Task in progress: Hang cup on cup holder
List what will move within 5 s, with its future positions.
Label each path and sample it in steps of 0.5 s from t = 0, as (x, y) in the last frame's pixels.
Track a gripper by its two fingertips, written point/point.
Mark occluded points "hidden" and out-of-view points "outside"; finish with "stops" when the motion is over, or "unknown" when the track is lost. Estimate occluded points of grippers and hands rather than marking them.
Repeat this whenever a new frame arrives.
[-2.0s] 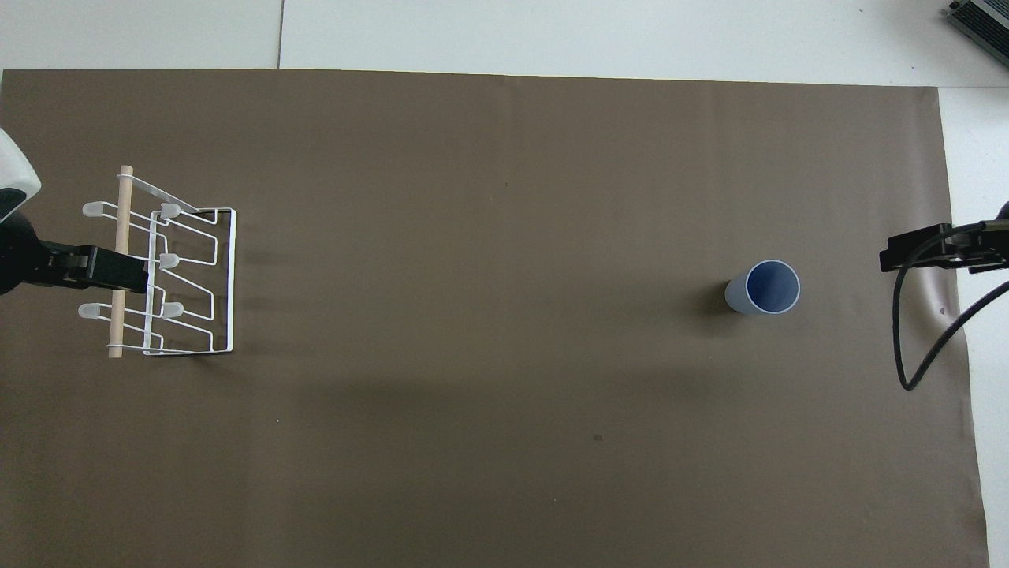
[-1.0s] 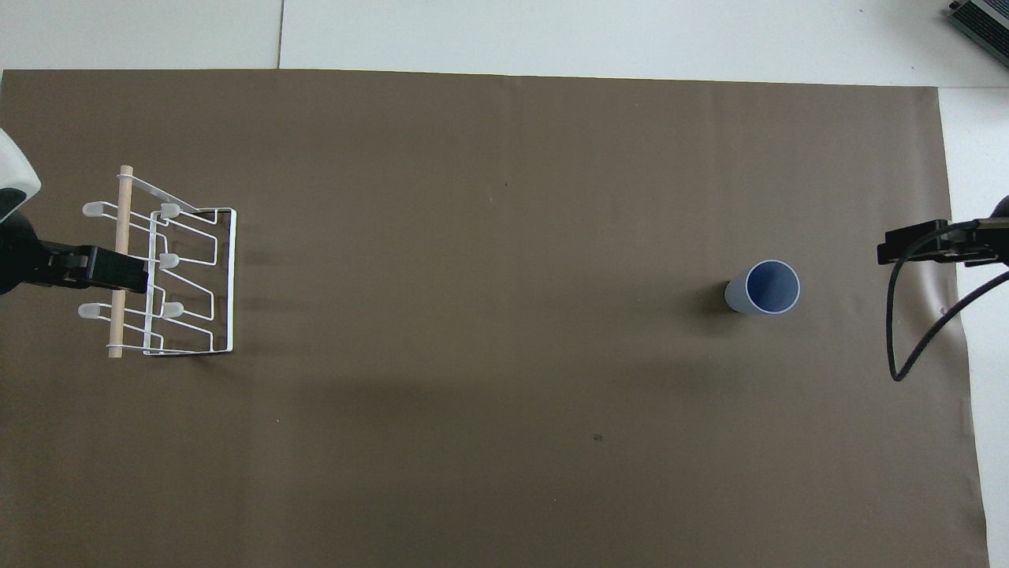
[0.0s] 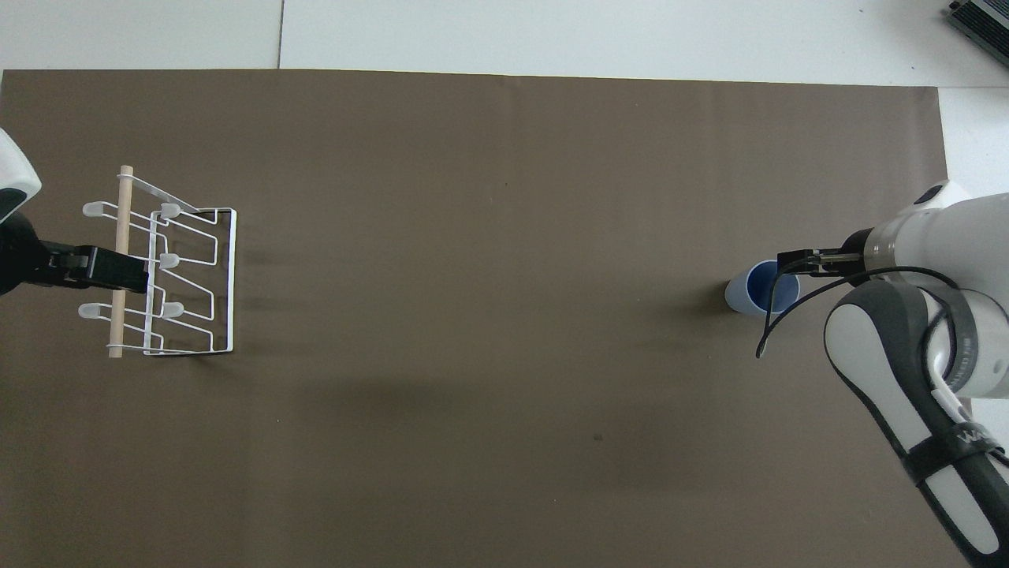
blue plastic cup: (763, 289) (763, 289) (763, 289) (760, 288) (753, 280) (750, 250) (737, 217) (656, 216) (534, 233) (384, 238) (335, 247)
robot's left gripper: (137, 281)/(46, 276) (137, 281)/(46, 276) (137, 281)/(46, 276) (137, 281)/(46, 276) (137, 281)/(46, 276) (137, 281)/(46, 276) (137, 281)/(47, 276) (158, 273)/(79, 280) (193, 230)/(150, 290) (217, 211)/(213, 308) (229, 196)/(239, 296)
robot's right gripper: (849, 267)/(787, 266) (829, 290)/(771, 288) (821, 292)/(766, 291) (787, 290)/(779, 290) (778, 279)/(775, 279) (780, 242)/(776, 242) (729, 213)/(726, 213) (618, 230)/(615, 230) (510, 235)/(507, 235) (404, 243)/(400, 242) (347, 260)/(344, 259)

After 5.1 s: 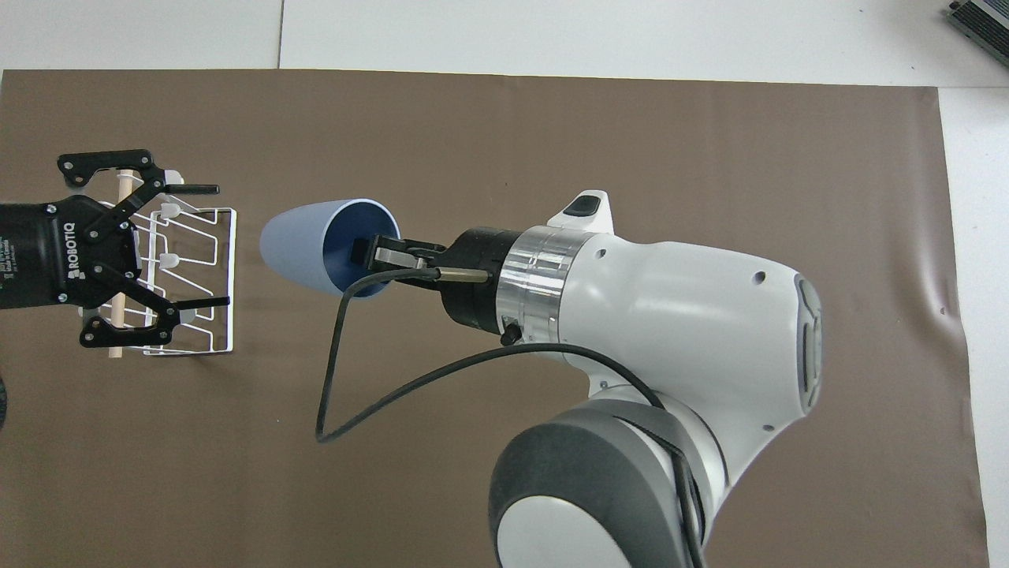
blue plastic cup: (331, 248) (307, 256) (309, 256) (311, 256) (313, 255) (304, 254) (276, 260) (237, 259) (181, 231) (152, 206) (142, 192)
robot's left gripper: (233, 198)/(242, 297) (260, 206)/(266, 307) (278, 210)/(282, 311) (284, 212)/(289, 289) (287, 212)/(292, 289) (273, 207)/(279, 282) (233, 218)/(226, 284) (219, 211)/(189, 265) (170, 185)/(128, 233) (124, 161)/(76, 197) (137, 157)/(87, 188)
robot's right gripper: (346, 261)/(342, 260) (347, 260)/(343, 259) (347, 259)/(343, 258) (351, 260)/(347, 259) (365, 258)/(338, 248) (410, 254)/(342, 224) (468, 212)/(401, 194) (608, 186)/(545, 186) (780, 178)/(716, 206) (895, 237)/(824, 253) (966, 243)/(879, 252)

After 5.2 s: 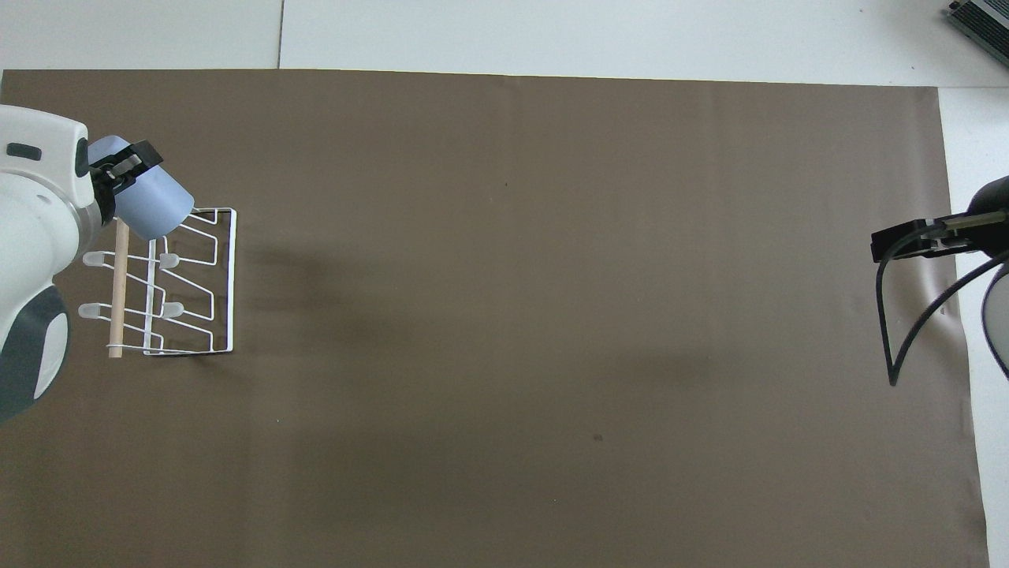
blue plastic cup: (142, 189) (137, 174) (148, 180) (155, 188) (174, 204) (189, 222) stops
robot's left gripper: (141, 153)/(91, 183) (126, 140)/(76, 169) (141, 148)/(92, 175) (150, 160)/(101, 185) (160, 166)/(103, 194) (154, 154)/(88, 187) (155, 157)/(79, 186) (138, 229)/(48, 242) (113, 267)/(18, 269) (111, 276)/(16, 272) (103, 280)/(8, 279)
robot's right gripper: (989, 242)/(897, 251) outside/(934, 270) (997, 267)/(907, 267) stops

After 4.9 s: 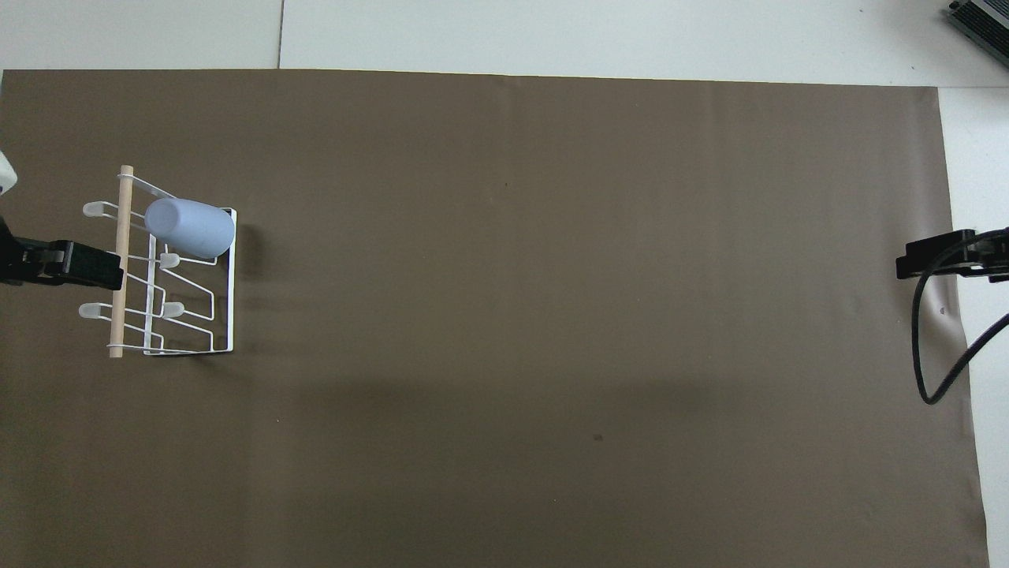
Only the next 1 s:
robot's left gripper: (108, 281)/(14, 279) (87, 273)/outside (88, 277)/outside

